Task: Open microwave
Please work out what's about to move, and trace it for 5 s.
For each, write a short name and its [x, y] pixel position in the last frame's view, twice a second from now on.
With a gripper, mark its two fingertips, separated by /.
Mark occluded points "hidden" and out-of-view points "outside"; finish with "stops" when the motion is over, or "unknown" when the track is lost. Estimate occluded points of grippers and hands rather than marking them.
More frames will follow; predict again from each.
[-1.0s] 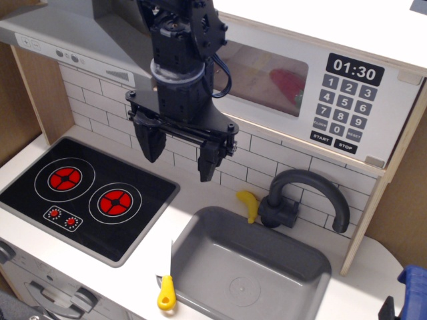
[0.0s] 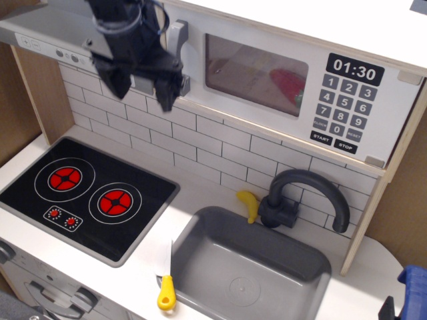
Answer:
white microwave door: [284, 85] [284, 85] [284, 85] [282, 87] [277, 100] [272, 111] [272, 111] [271, 128] [270, 146] [294, 179] [318, 213]
black robot gripper: [120, 99]/[167, 111] [135, 75]/[176, 87] [146, 64]/[181, 75] [158, 78]/[175, 84] [140, 110]/[157, 116] [82, 135]/[116, 150] [19, 114]/[65, 121] [81, 126]/[129, 136] [142, 138]/[193, 151] [173, 169]/[227, 186] [204, 200]/[260, 221]

